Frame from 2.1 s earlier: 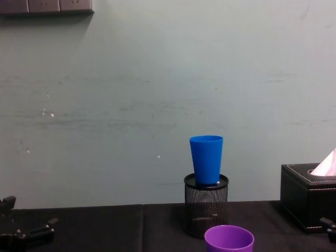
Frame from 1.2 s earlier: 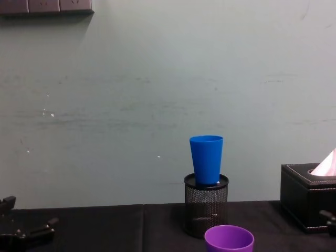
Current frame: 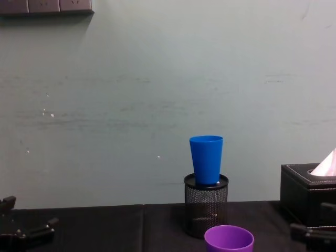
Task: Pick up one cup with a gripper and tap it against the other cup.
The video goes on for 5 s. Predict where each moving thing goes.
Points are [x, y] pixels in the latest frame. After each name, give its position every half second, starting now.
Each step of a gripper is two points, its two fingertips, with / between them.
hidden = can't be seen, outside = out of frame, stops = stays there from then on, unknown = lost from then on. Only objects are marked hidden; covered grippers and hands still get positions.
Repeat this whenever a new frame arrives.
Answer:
purple plastic cup: [229, 243] [229, 243] [229, 243] [229, 243] [228, 243] [224, 242] [224, 242] [224, 242] [224, 241] [227, 225] [228, 197]
robot's right gripper: [292, 231]/[321, 209] [262, 249]/[286, 224] outside/[266, 235] outside/[245, 231] outside/[230, 227] outside/[222, 226] outside/[222, 226] [201, 249]/[219, 229] [201, 249]/[219, 229] [204, 221]/[223, 204] [203, 180]/[222, 167]

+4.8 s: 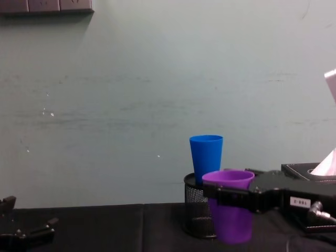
purple plastic cup: [229, 204] [226, 189] [224, 185] stops
robot's right gripper: [204, 189]/[224, 175] [201, 171]/[220, 159] [198, 168]/[218, 156] stops

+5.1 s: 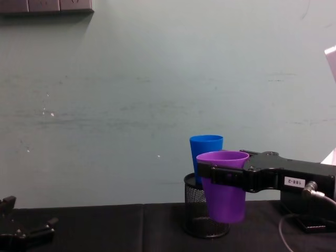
purple plastic cup: [224, 185] [221, 184] [216, 177] [213, 172] [211, 169] [209, 165] [208, 160] stops
robot's right gripper: [198, 168]/[218, 156] [195, 168]/[215, 157] [194, 160]/[215, 150] [193, 156]/[213, 148] [189, 153]/[210, 147] [188, 150]/[208, 144] [189, 144]/[209, 139] stops

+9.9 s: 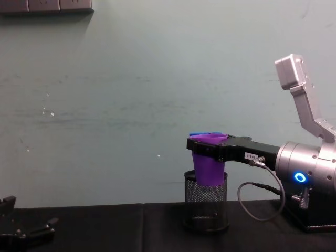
purple plastic cup: [208, 158] [208, 158] [207, 159] [207, 162] [212, 173] [219, 186] [223, 213] [224, 230] [224, 238] [225, 243] [226, 244]
robot's right gripper: [189, 143]/[209, 138] [189, 143]/[209, 138] [189, 143]/[209, 137] [186, 146]/[206, 140] [190, 155]/[209, 148] [196, 167]/[215, 159] [200, 204]/[219, 191] [199, 218]/[218, 203] [200, 236]/[218, 219] [201, 247]/[219, 229] [202, 249]/[220, 231]

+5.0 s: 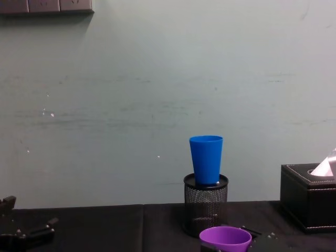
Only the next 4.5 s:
robot's right gripper: [202, 249]/[220, 231] outside/[221, 231] [199, 250]/[223, 226] [202, 212]/[227, 191] [230, 172]/[263, 165] [248, 185]/[285, 181] [248, 196]/[286, 191] stops

